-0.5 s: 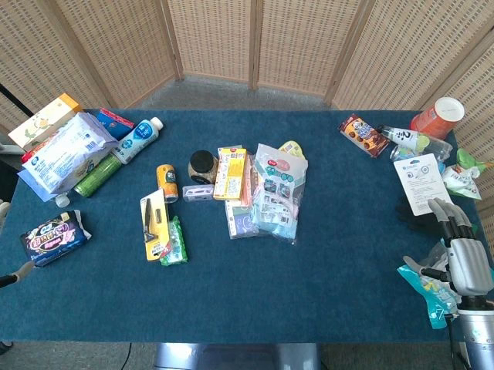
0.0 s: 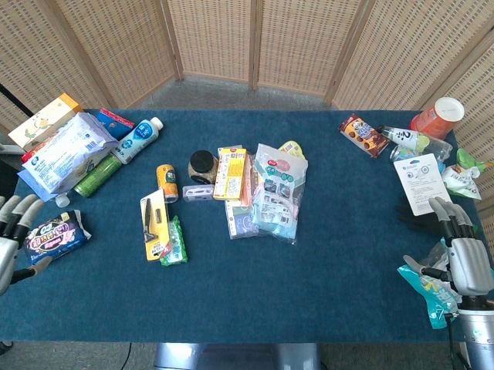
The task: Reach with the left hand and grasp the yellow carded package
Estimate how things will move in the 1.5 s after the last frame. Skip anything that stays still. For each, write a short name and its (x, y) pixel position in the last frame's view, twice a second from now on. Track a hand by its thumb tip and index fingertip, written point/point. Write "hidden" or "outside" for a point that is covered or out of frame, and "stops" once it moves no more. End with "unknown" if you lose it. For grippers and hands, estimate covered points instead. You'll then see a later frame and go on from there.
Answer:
left robot hand: (51, 258)/(42, 201) (111, 248)/(147, 212) (153, 244)/(178, 219) (156, 251)/(175, 229)
right robot hand: (404, 257)/(431, 200) (409, 255)/(438, 197) (414, 253)/(446, 195) (415, 251)/(451, 193)

